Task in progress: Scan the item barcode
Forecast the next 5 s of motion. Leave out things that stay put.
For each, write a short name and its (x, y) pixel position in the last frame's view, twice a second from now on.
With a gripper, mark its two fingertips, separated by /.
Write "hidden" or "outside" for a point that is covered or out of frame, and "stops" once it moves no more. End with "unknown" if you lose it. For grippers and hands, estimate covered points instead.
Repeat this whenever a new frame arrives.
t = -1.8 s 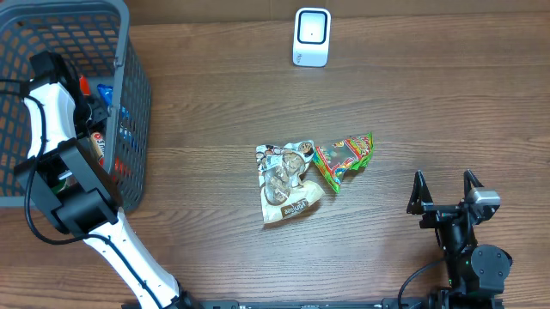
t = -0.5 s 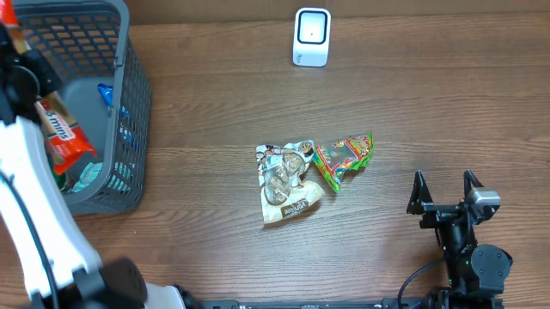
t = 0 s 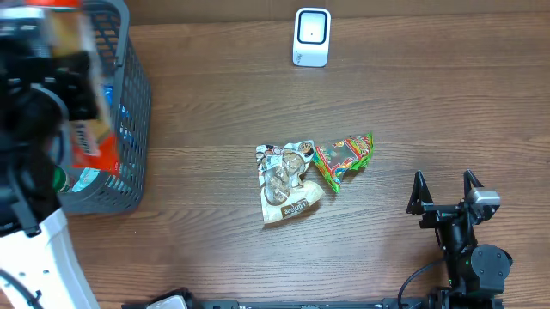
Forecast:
orange spaghetti packet: (77, 77) (171, 100) (241, 133) (266, 151) stops
beige snack pouch: (287, 181) (287, 181) (289, 187) (292, 199) stops
robot's left gripper: (90, 61)/(95, 61) (189, 92)/(193, 93) (260, 137)/(263, 138) (241, 139)/(278, 142) (157, 87)/(209, 83) (15, 120)/(66, 91) (72, 123)/(109, 102) (97, 126)/(129, 107) (108, 122)/(140, 106) (112, 128)/(142, 112) (128, 126)/(132, 124)

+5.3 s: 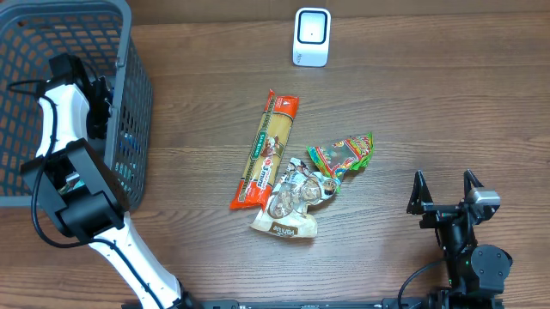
blue Oreo packet: (119, 118) (70, 79) (132, 99) (194, 119) (225, 131) (234, 138) stops
robot's left gripper: (128, 127)/(132, 125) (75, 86)/(80, 84) (141, 92)/(146, 92) (213, 116)/(216, 116) (237, 139)/(240, 140) (225, 136)/(260, 144) (126, 60)/(184, 65) (5, 147)/(61, 117) (62, 172)/(97, 140) (84, 186)/(111, 151) (96, 196)/(120, 161)

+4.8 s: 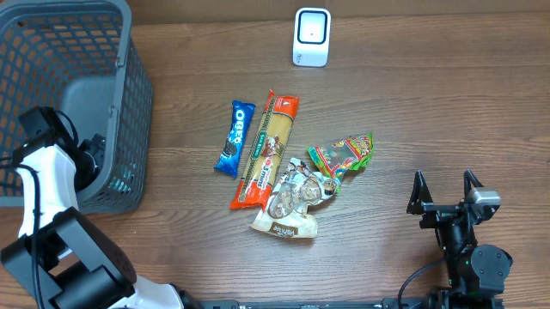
teal snack packet: (100, 177) (96, 172) (82, 156) (68, 140) (97, 79) (197, 99) (257, 133) (288, 149) (298, 151) stops
robot's left gripper: (92, 192)/(116, 158) (104, 198)/(123, 170) (108, 186)/(113, 178) (74, 149)/(79, 142) (90, 77)/(100, 76) (212, 103)/(219, 106) (261, 145)/(266, 147) (289, 149)/(307, 159) (277, 117)/(310, 134) (83, 95)/(147, 85) (28, 176)/(69, 136)

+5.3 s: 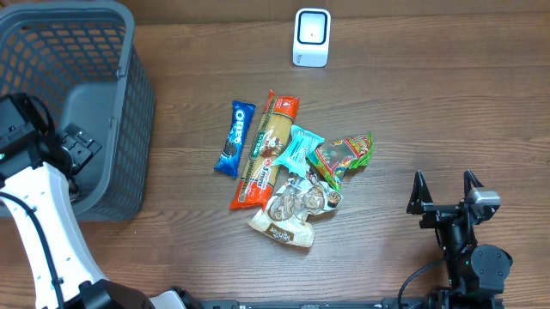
jar with green lid: (57, 185) (55, 188) (54, 190) (54, 190) (54, 190) (54, 189) (54, 189) (53, 188) (54, 188) (56, 185) (61, 172)
robot's left gripper: (51, 187)/(85, 149) (33, 195)/(60, 153) (26, 185)/(51, 143) (42, 195)/(65, 156) (38, 211)/(55, 169) (36, 213)/(49, 172) (42, 205)/(51, 178) (43, 201)/(50, 180) (44, 198)/(50, 179) (47, 193)/(54, 175) (51, 180)/(60, 161)

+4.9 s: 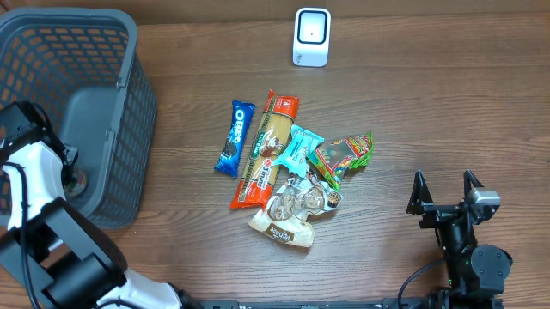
jar with green lid: (64, 179) (45, 129) hidden (191, 26) hidden (335, 98) (345, 110) (349, 113) stops
robot's left gripper: (52, 184)/(61, 166) (27, 131)/(43, 112) (49, 31)/(81, 20) (235, 32)/(263, 39) (317, 66)/(337, 75) (329, 86)/(346, 94) (345, 97)/(362, 106) (343, 93)/(367, 106) (338, 89)/(374, 107) (323, 86)/(360, 104) (286, 124)/(321, 141)

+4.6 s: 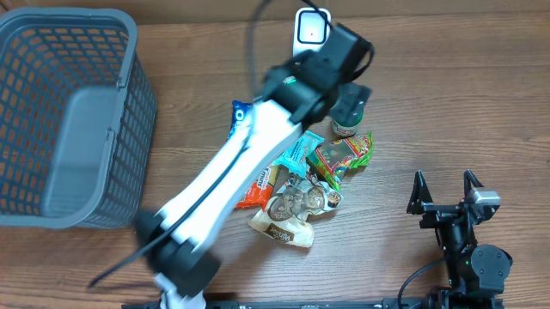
robot's left gripper: (313, 81)/(352, 99) (289, 138)/(321, 156) (227, 152)/(272, 169) (208, 168)/(252, 176) (212, 156)/(249, 166) (196, 150)/(233, 158) (210, 157)/(241, 165) (214, 148)/(241, 155) (217, 145)/(242, 152) (223, 149)/(244, 155) (235, 157)/(245, 159)

